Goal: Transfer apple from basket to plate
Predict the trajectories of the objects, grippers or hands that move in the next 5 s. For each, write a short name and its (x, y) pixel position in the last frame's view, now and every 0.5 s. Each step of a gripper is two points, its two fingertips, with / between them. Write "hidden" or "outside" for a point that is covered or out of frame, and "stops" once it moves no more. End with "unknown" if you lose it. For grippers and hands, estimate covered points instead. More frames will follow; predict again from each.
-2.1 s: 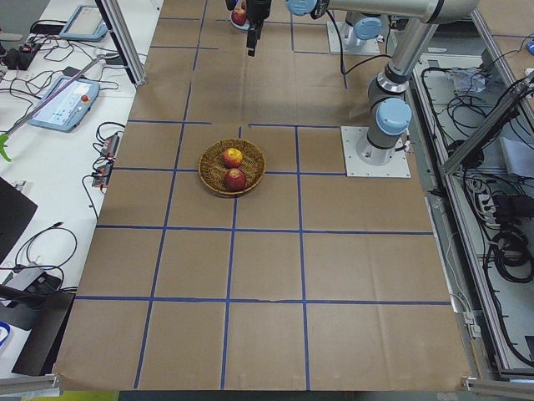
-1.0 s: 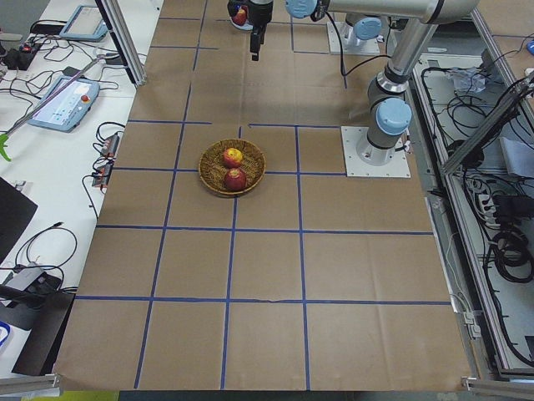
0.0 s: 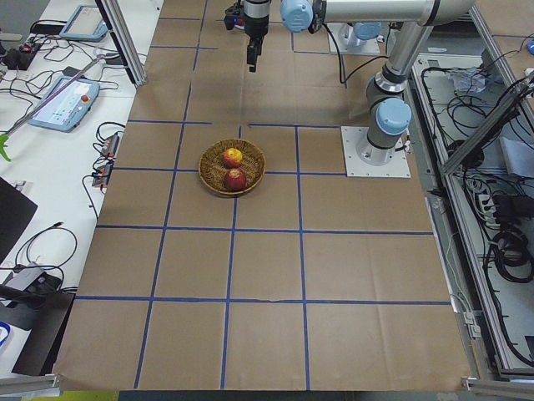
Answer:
red-yellow apple: (232, 158) (232, 158) (232, 158) (232, 158) (232, 158) (232, 158) (232, 158) (232, 157) (230, 153) (227, 149) (230, 125)
right gripper: (252, 72)/(253, 65) (240, 99)/(247, 92) (229, 127)/(242, 119) (221, 147)/(239, 139) (222, 153)/(240, 144) (222, 160)/(241, 150) (223, 163)/(241, 153) (223, 162)/(239, 153) (221, 159)/(236, 149) (219, 155)/(234, 145) (223, 131)/(235, 122)

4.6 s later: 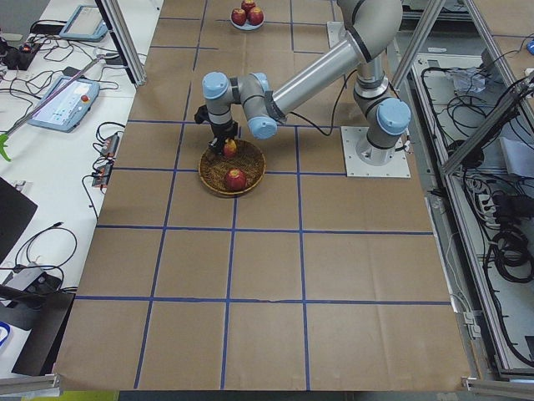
red-yellow apple: (227, 149) (230, 121) (234, 94) (237, 76) (238, 75) (239, 78) stops
right gripper: (219, 155)/(234, 145) (224, 127)/(236, 118) (229, 100)/(237, 91) (233, 82)/(239, 73) (234, 82)/(239, 73) (236, 84)/(241, 75) (237, 82)/(242, 74) (236, 73)/(240, 65) (244, 69)/(247, 61) (253, 65)/(255, 58) (260, 62)/(262, 56)

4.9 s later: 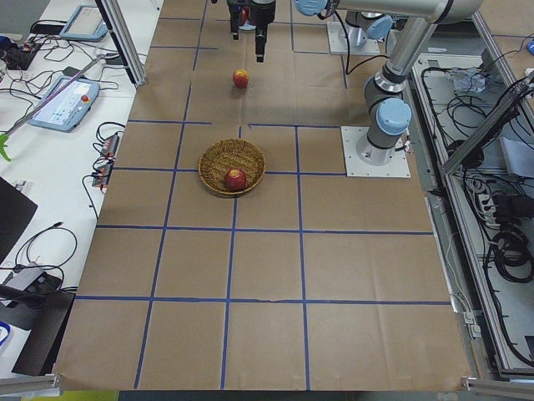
red-yellow apple: (240, 79) (240, 79) (240, 79) (239, 74) (237, 69) (235, 65) hidden hidden hidden hidden hidden
left gripper: (235, 40)/(237, 34) (235, 60)/(238, 53) (235, 79)/(239, 71) (234, 77)/(238, 69) (233, 73)/(237, 65) (233, 70)/(236, 63) outside outside outside outside outside

